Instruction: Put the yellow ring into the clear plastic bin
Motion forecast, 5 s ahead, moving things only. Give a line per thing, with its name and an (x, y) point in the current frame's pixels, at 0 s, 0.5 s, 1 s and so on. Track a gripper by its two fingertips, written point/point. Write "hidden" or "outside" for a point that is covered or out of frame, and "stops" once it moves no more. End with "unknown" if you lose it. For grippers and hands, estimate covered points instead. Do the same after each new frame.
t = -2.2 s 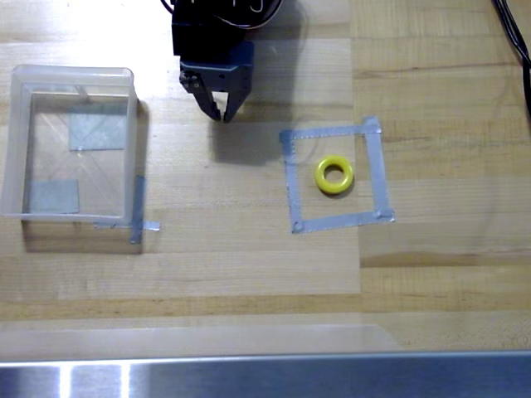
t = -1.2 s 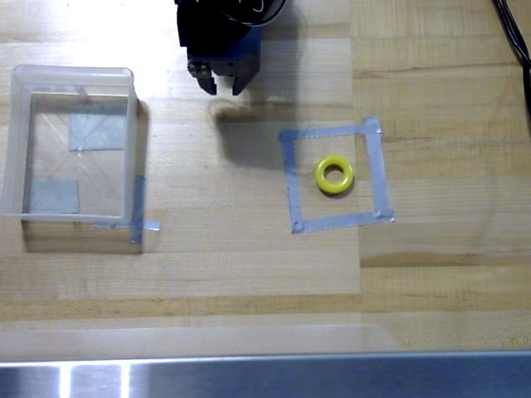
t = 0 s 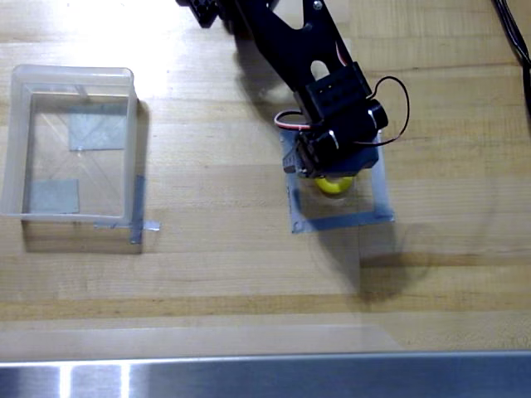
yellow ring: (334, 174) (334, 175) (334, 177) (334, 178) (337, 178) (342, 177) (280, 164) (154, 125) (83, 105) (86, 134) (95, 163)
gripper: (332, 170)/(300, 171) (331, 174)/(300, 175) (335, 186)/(304, 187) (332, 184)/(302, 184) (332, 183)/(310, 184) (330, 182)/(326, 182) (290, 166)/(285, 166) (117, 132)/(113, 130) (74, 102)/(70, 99) (92, 141)/(87, 139) (100, 177)/(96, 175)

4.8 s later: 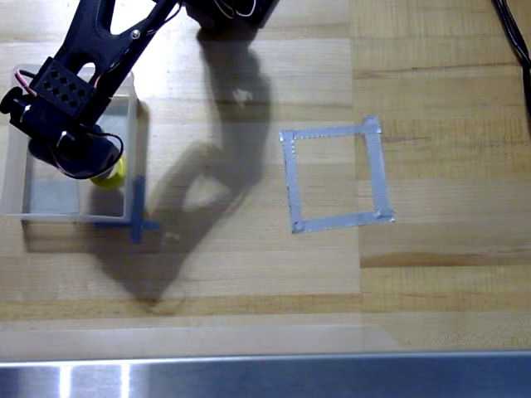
yellow ring: (106, 168) (79, 155) stops
gripper: (103, 172)/(99, 170) (73, 160)/(69, 158) (78, 154)/(75, 152) (73, 160)/(52, 146) (87, 149)/(71, 140) (207, 124)/(207, 124) (218, 113)/(218, 113) (220, 128)/(220, 128) (222, 117)/(222, 117) (225, 97)/(225, 97) (225, 92)/(225, 92)

